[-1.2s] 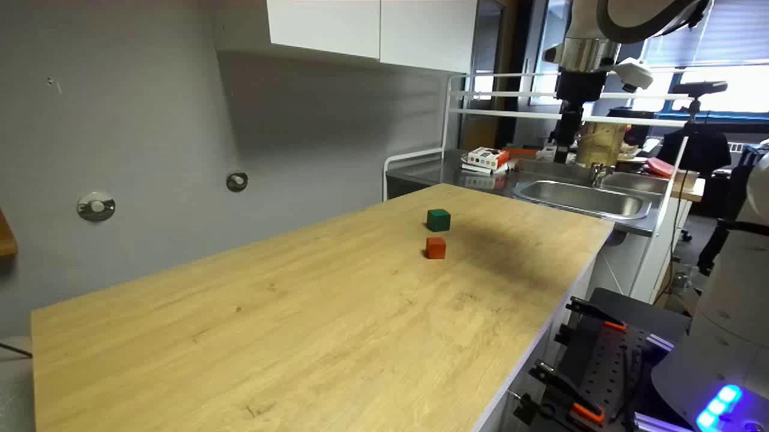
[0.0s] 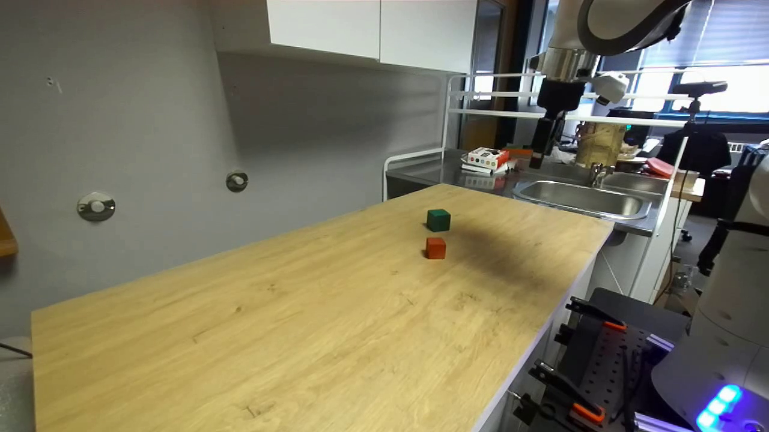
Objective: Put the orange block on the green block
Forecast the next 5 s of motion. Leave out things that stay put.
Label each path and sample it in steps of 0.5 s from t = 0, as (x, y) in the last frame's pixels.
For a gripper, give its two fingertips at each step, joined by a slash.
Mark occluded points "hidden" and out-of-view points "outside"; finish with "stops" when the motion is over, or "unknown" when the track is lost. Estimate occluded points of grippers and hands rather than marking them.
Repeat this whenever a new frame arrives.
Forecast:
orange block: (435, 248) (435, 248) (435, 248) (436, 248) (437, 248) (430, 250) (420, 253) (410, 256) stops
gripper: (545, 154)/(535, 167) (487, 168)/(468, 179) (458, 191)/(436, 201) (458, 227)/(435, 239) (450, 244)/(435, 252) (441, 250)/(439, 251) (435, 250)/(426, 254) (433, 239)/(408, 248) (428, 241)/(401, 252) (429, 248)/(402, 260) (422, 254)/(399, 266)

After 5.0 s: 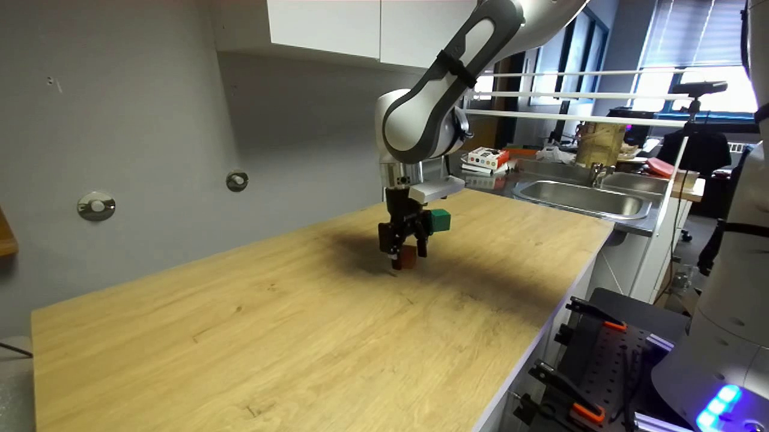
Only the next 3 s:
orange block: (406, 257) (404, 256) (408, 226) (430, 192) (442, 194) (440, 201) (439, 206)
gripper: (422, 254)/(399, 266) (407, 252)/(395, 257) (411, 223)/(400, 227) (434, 191)/(424, 194) (449, 193)/(438, 195) (445, 200)/(434, 203) (446, 205)/(431, 208)

